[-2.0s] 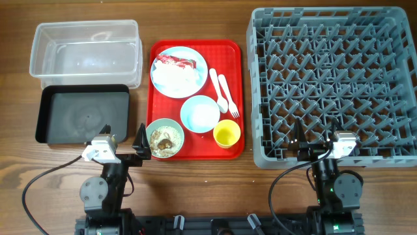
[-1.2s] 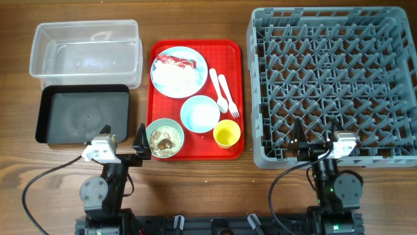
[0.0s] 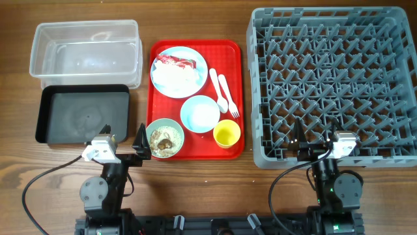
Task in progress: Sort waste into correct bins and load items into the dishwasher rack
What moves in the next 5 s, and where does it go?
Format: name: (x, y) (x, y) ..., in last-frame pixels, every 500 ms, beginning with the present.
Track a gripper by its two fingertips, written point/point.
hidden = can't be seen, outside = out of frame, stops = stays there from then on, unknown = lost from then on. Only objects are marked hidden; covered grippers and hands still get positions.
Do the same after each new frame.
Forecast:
large white napkin: (171, 74) (171, 74) (171, 74) (171, 74) (171, 74) (171, 74) (171, 74) (171, 74) (171, 74) (172, 74) (179, 75)
robot's left gripper: (109, 125)/(142, 124) (109, 125)/(142, 124) (109, 125)/(142, 124) (109, 125)/(142, 124) (110, 122)/(143, 123) (112, 112)/(146, 116) (113, 64)/(148, 64) (164, 50)/(196, 54) (161, 64)/(189, 55) (168, 73)/(189, 54) (176, 73)/(179, 70)
robot's right gripper: (297, 119)/(331, 119) (297, 119)/(331, 119) (297, 119)/(331, 119) (297, 119)/(331, 119) (298, 118)/(332, 116) (296, 110)/(333, 103) (295, 70)/(333, 65) (288, 58)/(323, 57) (284, 63)/(319, 62) (284, 67)/(318, 66) (283, 70)/(316, 70)

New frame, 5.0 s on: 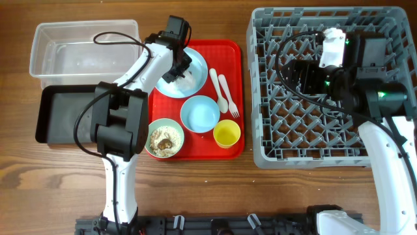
large white napkin: (179, 75) (171, 68) (85, 51) (86, 65) hidden (86, 65) stops
small crumpled white tissue: (187, 78) (177, 70) (92, 51) (121, 59) hidden (121, 59) stops
green bowl: (164, 138) (164, 138) (164, 138) (164, 138) (164, 138) (164, 138) (164, 138) (166, 138) (168, 133) (160, 125) (113, 105)
rice and food scraps: (165, 142) (165, 142) (165, 142) (165, 142) (165, 142) (165, 142) (165, 142) (167, 142) (169, 138) (160, 130) (111, 110)
robot's left gripper: (176, 73)/(179, 70) (171, 53)/(171, 53) (84, 36)/(87, 31) (77, 53)/(100, 32) (104, 61)/(137, 45) (163, 101)/(191, 98) (178, 140)/(195, 140) (186, 143)/(193, 143) (187, 141)/(187, 141) (185, 115)/(185, 115) (121, 91)/(122, 91)

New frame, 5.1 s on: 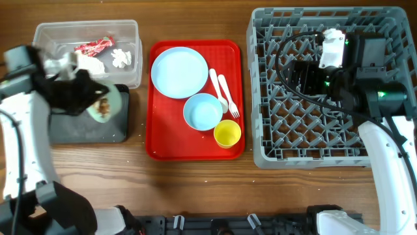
green bowl: (103, 101) (92, 101) (88, 93) (89, 93) (123, 103) (157, 112) (172, 126) (176, 138) stops
rice and food scraps: (102, 106) (91, 113) (92, 118) stops
yellow cup: (227, 134) (227, 134) (227, 134) (227, 134) (227, 134) (227, 134) (227, 134) (227, 134) (227, 134) (226, 128) (220, 99)
robot's left gripper: (109, 90)/(109, 90) (88, 93)/(88, 93) (76, 87)/(76, 87) (70, 86)/(70, 86) (85, 79)/(85, 79) (161, 96)/(161, 96) (191, 124)/(191, 124) (186, 132)/(200, 132) (203, 113)/(224, 115) (220, 128)/(223, 128) (209, 99)/(209, 99)
robot's right gripper: (283, 71)/(316, 70) (283, 71)/(316, 70) (283, 71)/(316, 70) (283, 71)/(316, 70) (283, 71)/(316, 70) (283, 69)/(316, 69) (283, 69)/(316, 69) (283, 69)/(316, 69) (283, 69)/(316, 69) (283, 69)/(316, 69) (272, 71)/(302, 70)

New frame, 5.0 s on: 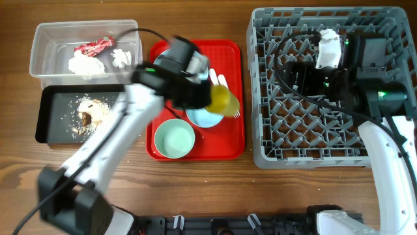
yellow cup: (221, 101) (209, 74) (212, 74) (211, 73) (234, 87) (278, 115) (288, 125) (285, 130) (282, 134) stops
robot's left gripper: (211, 103)/(211, 103) (200, 78)/(200, 78) (205, 78)/(205, 78) (204, 79)/(205, 77) (190, 70)/(196, 65) (159, 85)/(174, 80) (153, 84)/(170, 79) (152, 84)/(170, 79) (152, 86)/(170, 81) (150, 86)/(168, 81) (121, 85)/(144, 76)
robot's right gripper: (274, 72)/(305, 71) (233, 76)/(242, 58) (218, 85)/(222, 66) (214, 82)/(216, 71) (241, 78)/(252, 76) (285, 115)/(304, 120) (275, 132)/(294, 136) (270, 124)/(297, 129) (275, 106)/(304, 111) (236, 86)/(259, 87) (217, 102)/(231, 103)

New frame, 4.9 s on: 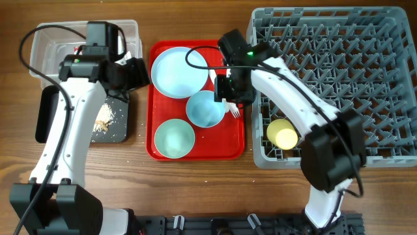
light blue bowl: (205, 109) (205, 109) (208, 95) (227, 65) hidden (296, 5) (284, 13) (273, 23) (269, 32) stops
robot's left gripper: (126, 85)/(148, 77) (110, 88)/(141, 74) stops
robot's right gripper: (217, 100)/(233, 101) (219, 105)/(226, 106) (222, 105)/(223, 105) (275, 43)/(275, 43) outside (307, 4)/(307, 4) (292, 13)/(292, 13) (274, 28)/(284, 22) (261, 35)/(278, 27) (211, 61)/(234, 57) (191, 128)/(209, 126)

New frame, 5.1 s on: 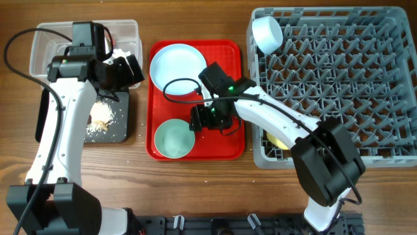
green bowl: (175, 138) (177, 136) (243, 80) (309, 23) (298, 41) (290, 58) (274, 70) hidden hidden (273, 73) (273, 73)
light blue plate: (178, 69) (178, 69) (178, 69) (178, 69) (178, 69) (178, 69) (178, 69) (178, 69) (178, 69) (180, 70) (177, 84)
robot's right gripper: (191, 128)/(208, 127) (194, 134)/(197, 134) (246, 73)/(247, 73) (335, 38)/(335, 38) (307, 54)/(307, 54) (300, 62)/(301, 62) (269, 90)/(286, 81) (214, 58)/(247, 45) (195, 63)/(212, 66) (200, 82)/(207, 84) (205, 87)/(205, 87)

